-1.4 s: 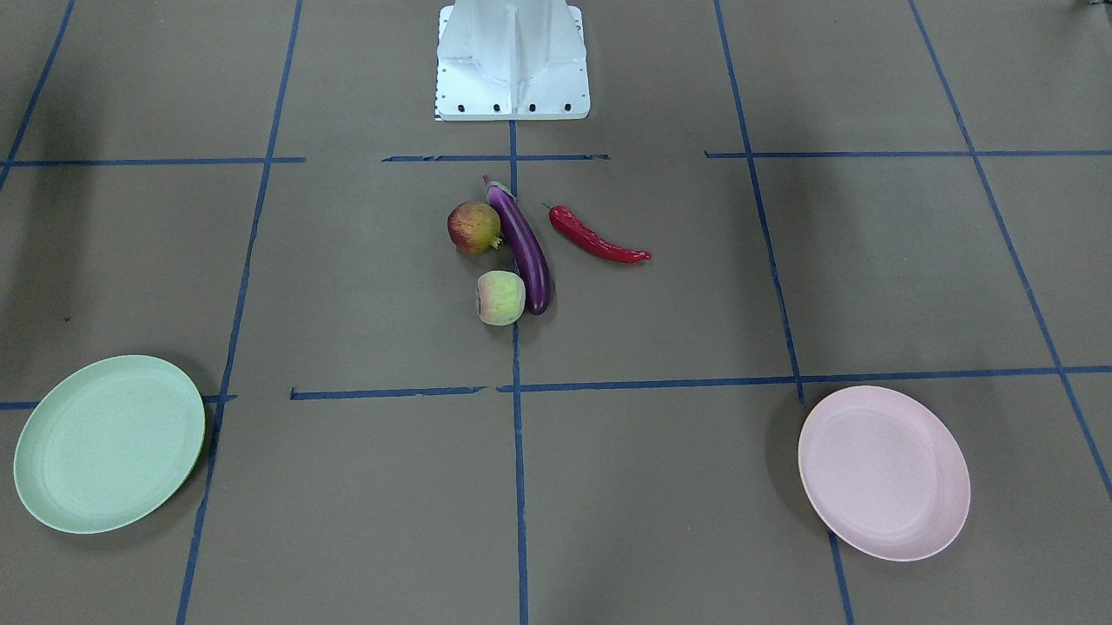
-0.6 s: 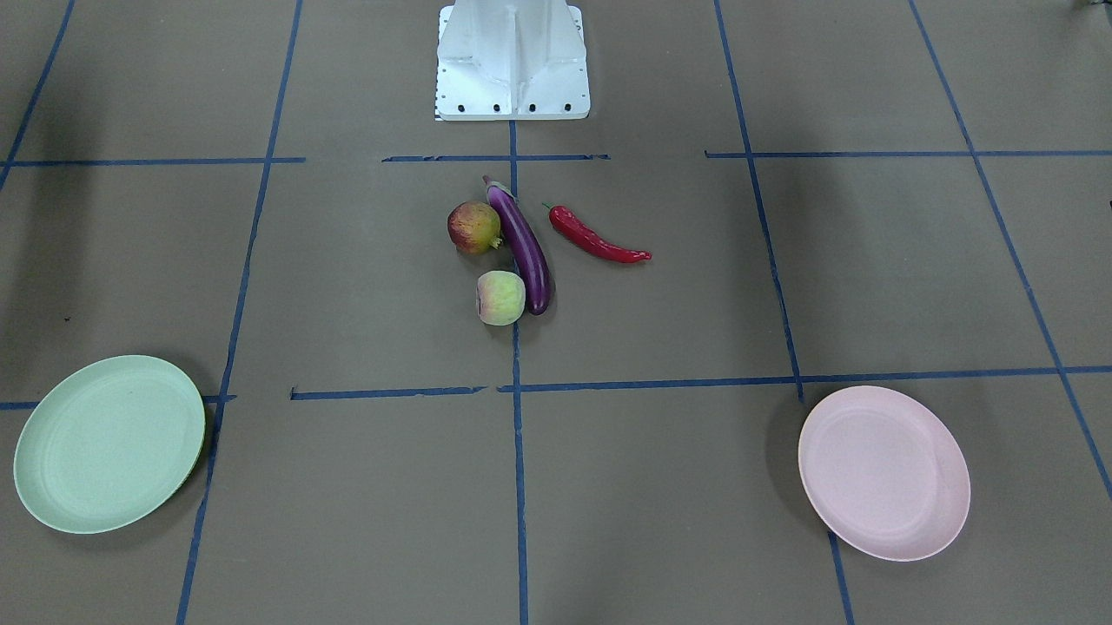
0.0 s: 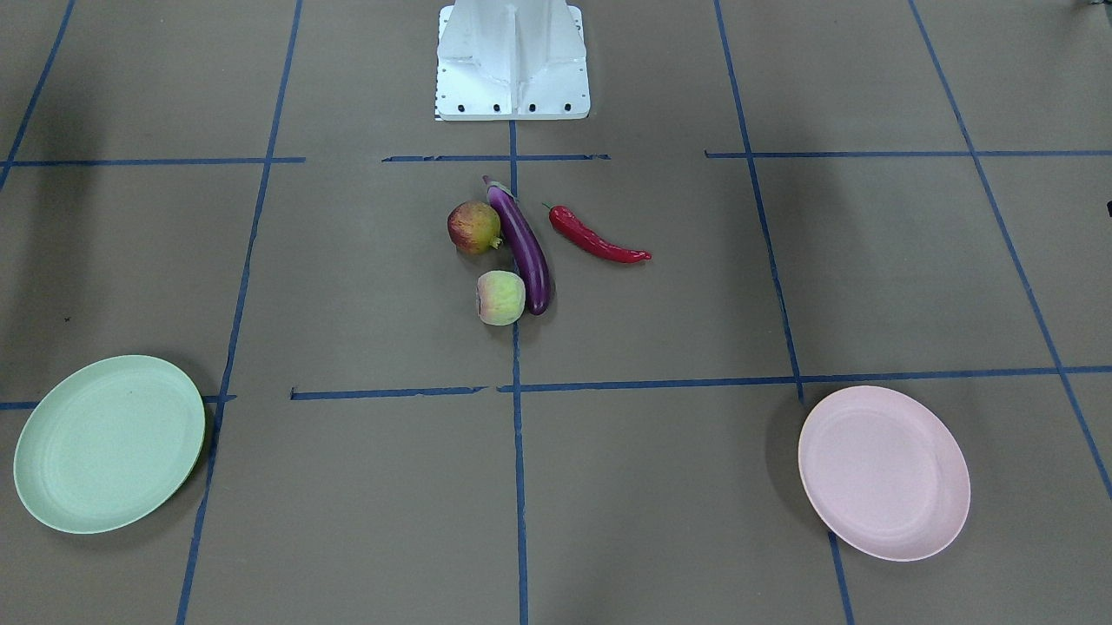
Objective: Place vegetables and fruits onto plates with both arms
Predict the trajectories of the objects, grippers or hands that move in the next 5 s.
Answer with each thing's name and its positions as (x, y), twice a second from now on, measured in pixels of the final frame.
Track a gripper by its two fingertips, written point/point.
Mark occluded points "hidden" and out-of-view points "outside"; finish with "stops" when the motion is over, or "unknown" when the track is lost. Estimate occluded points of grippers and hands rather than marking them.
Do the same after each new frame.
red-green pomegranate: (474, 227) (474, 227) (474, 227) (474, 227) (474, 227) (474, 227) (473, 226) (471, 224) (343, 270) (210, 317) (126, 400)
robot's left gripper: outside/(1110, 212) outside/(1110, 211) outside/(1110, 211) outside/(1109, 211) outside/(1107, 212) outside/(1105, 212) outside/(1105, 212) outside/(1096, 213) (1043, 250)/(984, 240) (813, 254)/(762, 259) (642, 218)/(599, 241)
robot's right gripper: outside outside (49, 217)/outside (275, 225)/(216, 243) (462, 211)/(400, 218) (507, 230)/(448, 223) (498, 229)/(441, 217) (492, 236)/(441, 224) (440, 234)/(385, 222) (246, 327)/(173, 317) (128, 450)/(51, 449)

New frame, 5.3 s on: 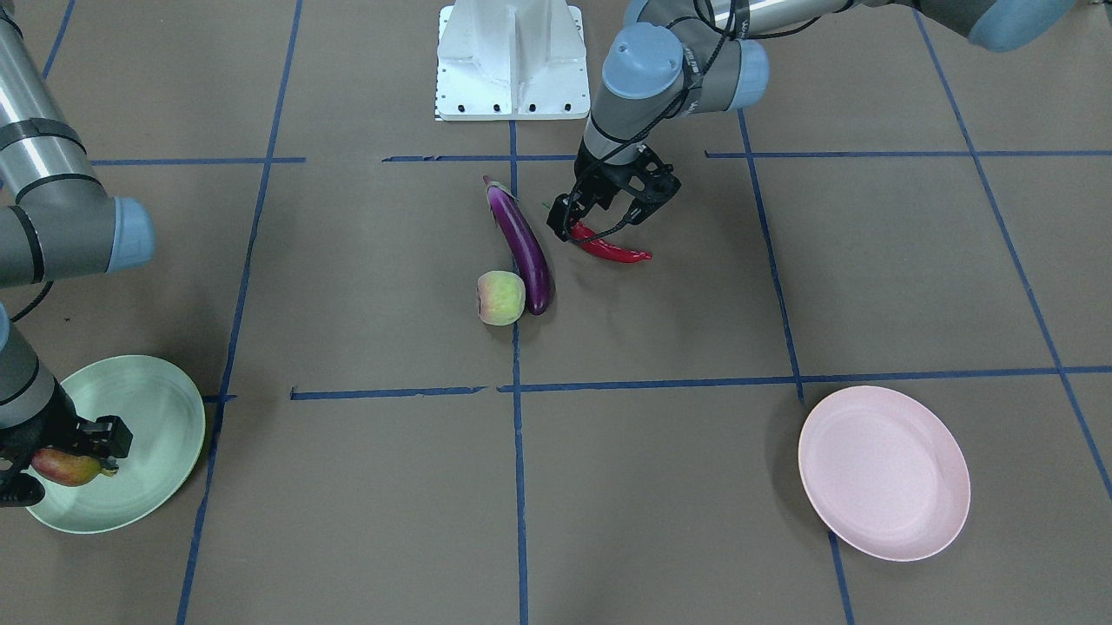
red-green pomegranate: (68, 458) (79, 450) (87, 445) (94, 443) (101, 441) (101, 441) (101, 441) (101, 441) (101, 441) (90, 441) (79, 441)
pale green peach: (500, 297) (500, 297) (500, 297) (500, 297) (500, 297) (500, 297) (486, 298) (448, 301) (409, 303) (278, 372) (151, 440)
red chili pepper: (596, 240) (596, 240) (649, 277) (739, 340) (827, 402) (878, 448) (909, 478) (904, 479) stops
robot's left gripper: (600, 208)/(562, 238) (586, 211)/(558, 232) (583, 230)/(573, 237) (661, 287)/(649, 293) (794, 366)/(779, 372) (866, 419)/(851, 425) (886, 448)/(869, 454) (833, 430)/(788, 440) (658, 309)/(605, 317) (565, 246)/(510, 254) (552, 234)/(497, 243)
robot's right gripper: (110, 462)/(33, 463) (142, 443)/(60, 447) (264, 396)/(190, 402) (457, 323)/(393, 318) (528, 285)/(467, 278) (531, 285)/(471, 277) (531, 303)/(473, 295) (512, 305)/(467, 300) (386, 327)/(335, 327) (220, 419)/(161, 419) (170, 456)/(112, 458)

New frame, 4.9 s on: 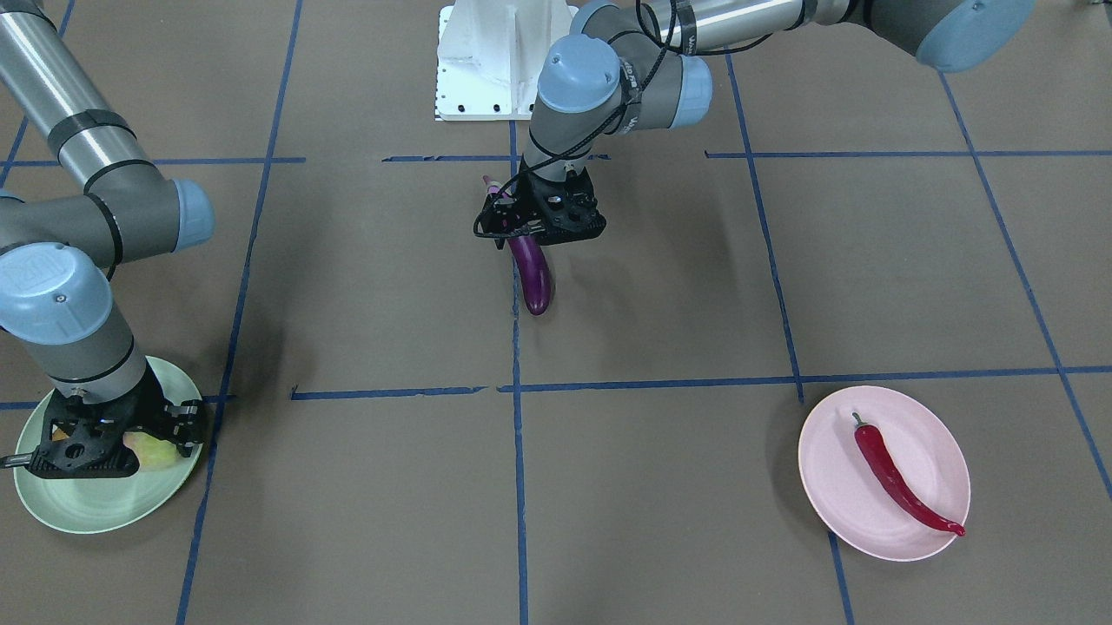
purple eggplant: (523, 246) (527, 251) (531, 256) (679, 335) (865, 435) (885, 481) stops
robot's left gripper: (552, 235)/(497, 243) (547, 229)/(496, 236) (529, 234)/(508, 237) (681, 315)/(659, 321) (875, 418)/(853, 425) (891, 459)/(848, 471) (891, 405)/(832, 415) (986, 309)/(922, 299) (1102, 250)/(1033, 236) outside/(1069, 198) outside/(1071, 190)
robot's right gripper: (174, 456)/(116, 458) (151, 457)/(72, 460) (109, 427)/(31, 430) (66, 326)/outside (46, 283)/outside (46, 280)/outside (46, 276)/outside outside outside outside outside

